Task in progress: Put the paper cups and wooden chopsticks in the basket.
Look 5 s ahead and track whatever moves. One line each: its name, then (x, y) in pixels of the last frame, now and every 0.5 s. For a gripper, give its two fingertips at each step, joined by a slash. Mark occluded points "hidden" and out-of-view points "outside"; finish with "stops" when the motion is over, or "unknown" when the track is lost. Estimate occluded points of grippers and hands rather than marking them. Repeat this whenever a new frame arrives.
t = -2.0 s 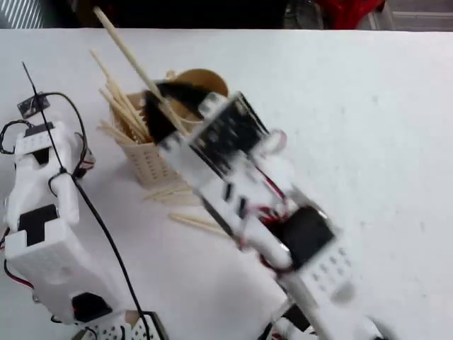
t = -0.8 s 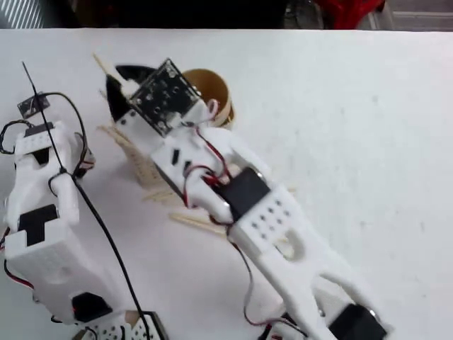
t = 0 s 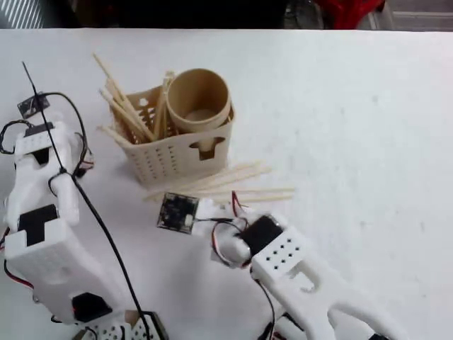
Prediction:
wooden chopstick: hidden hidden (232, 236) (232, 236) (232, 236) (238, 238) (238, 238) (238, 238) (238, 238) (238, 238) (236, 220)
wooden chopstick: hidden hidden (232, 231) (232, 231) (232, 231) (234, 232) (234, 232) (234, 232) (234, 232) (234, 232) (233, 215)
left gripper: (71, 145)/(79, 147) (71, 145)/(79, 147) (71, 145)/(79, 147) (71, 145)/(79, 147) (71, 145)/(79, 147) (71, 145)/(79, 147) (40, 130)/(49, 132) (33, 111)/(47, 115) (181, 160)/(192, 178) (223, 200)/(229, 227) (232, 200)/(236, 221)
right gripper: (207, 234)/(211, 214) (207, 239)/(210, 220) (211, 232)/(217, 215) (215, 229)/(221, 211) (220, 241)/(226, 222) (228, 229)/(235, 212) (277, 230)/(289, 218) (333, 236)/(350, 231) (359, 251)/(375, 250) stops

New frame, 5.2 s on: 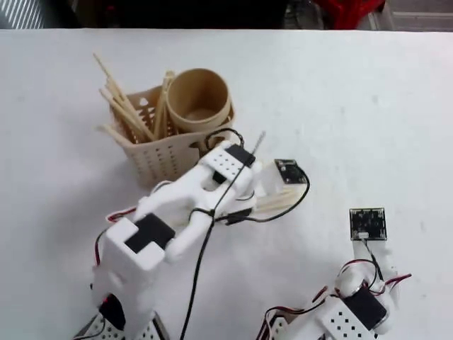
wooden chopstick: (127, 103) (126, 102) (127, 104) (127, 106) (127, 106) hidden hidden hidden hidden (131, 117) (130, 116)
wooden chopstick: (235, 211) (248, 179) (281, 119) (217, 84) (83, 70) hidden hidden hidden hidden (124, 140) (123, 139)
wooden chopstick: (233, 206) (246, 175) (279, 116) (235, 127) (133, 189) (151, 201) (197, 200) (244, 199) (244, 199) (245, 196) (246, 190)
left gripper: (235, 196)/(239, 215) (246, 172)/(250, 180) (266, 125)/(271, 132) (203, 102)/(212, 108) (84, 97)/(98, 101) (78, 89)/(97, 93) (101, 82)/(123, 86) (124, 74)/(149, 78) (190, 133)/(205, 149) (232, 170)/(240, 191) (237, 174)/(243, 189)

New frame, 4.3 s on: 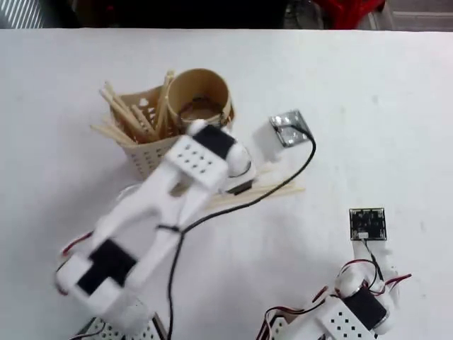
wooden chopstick: (244, 199) (246, 192) (247, 186) (261, 152) (295, 76) (199, 48) (136, 43) (152, 50) hidden (128, 128) (128, 128)
left gripper: (230, 169)/(239, 191) (235, 173)/(242, 190) (240, 177)/(244, 188) (249, 155)/(253, 163) (266, 95)/(271, 102) (179, 73)/(189, 80) (129, 52)/(141, 57) (146, 59)/(157, 63) (142, 72)/(163, 79) (189, 129)/(205, 145) (228, 172)/(237, 193)

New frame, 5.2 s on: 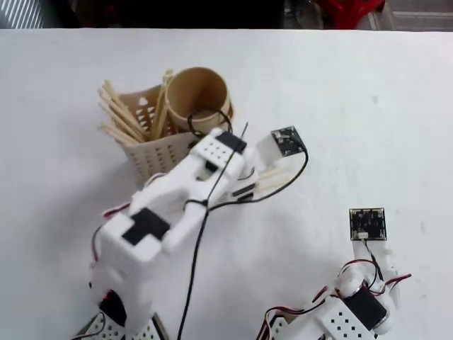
wooden chopstick: (231, 198) (230, 190) (241, 172) (200, 120) (144, 60) (132, 38) (149, 42) (156, 99) (156, 101) (156, 101) (149, 93)
wooden chopstick: (234, 186) (232, 184) (243, 168) (199, 118) (140, 60) (127, 39) (145, 42) (157, 110) (157, 113) (157, 113) (151, 108)
stacked brown paper cups: (198, 101) (195, 96) (197, 97) (199, 99) (200, 100) (201, 100) (201, 100) (201, 100) (201, 100) (201, 100) (193, 89)
left gripper: (234, 177)/(241, 198) (238, 177)/(242, 189) (247, 162)/(251, 171) (199, 113)/(208, 123) (136, 58)/(151, 67) (122, 43)/(138, 50) (141, 56)/(155, 59) (153, 74)/(174, 80) (212, 145)/(226, 163) (237, 167)/(245, 188) (237, 163)/(243, 183)

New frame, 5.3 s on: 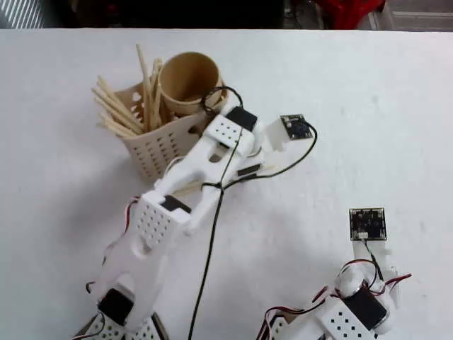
wooden chopstick: (147, 91) (147, 91) (151, 94) (161, 95) stops
wooden chopstick: (202, 181) (204, 181) (211, 180) (236, 155) hidden (132, 35) (139, 27) (156, 31) (143, 34) (144, 50) (150, 80)
stacked brown paper cups: (190, 86) (190, 86) (195, 89) (200, 92) stops
left gripper: (237, 163)/(242, 178) (239, 165)/(242, 176) (246, 166)/(248, 174) (268, 139)/(271, 147) (260, 84)/(267, 91) (164, 52)/(174, 59) (132, 30)/(144, 37) (148, 42)/(159, 48) (139, 29)/(150, 36) (140, 39)/(150, 44) (137, 61)/(150, 64)

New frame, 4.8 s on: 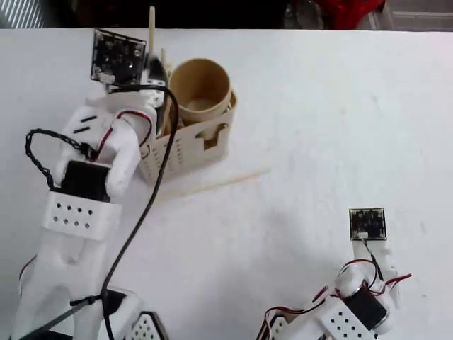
wooden chopstick: (163, 96) (163, 96) (163, 96) (163, 95) (162, 95) (162, 95) (162, 95) (155, 91) (163, 96) stops
wooden chopstick: (151, 64) (149, 105) (149, 105) (148, 105) (147, 104) (148, 105) (148, 104) (144, 101) (150, 104) stops
wooden chopstick: (211, 186) (211, 186) (211, 186) (211, 186) (211, 186) (211, 186) (211, 186) (211, 186) (215, 186) (219, 150) (165, 78)
stacked brown paper cups: (201, 93) (201, 93) (201, 93) (201, 93) (199, 91) (200, 92) (199, 91) (192, 86) (200, 91) stops
left gripper: (146, 55)/(156, 57) (125, 69)/(142, 74) (207, 165)/(218, 182) (228, 174)/(235, 193) (238, 172)/(244, 191) (251, 166)/(256, 185) (257, 161)/(263, 180) (241, 161)/(248, 180) (251, 172)/(253, 179) (242, 140)/(247, 147) (171, 71)/(181, 79)

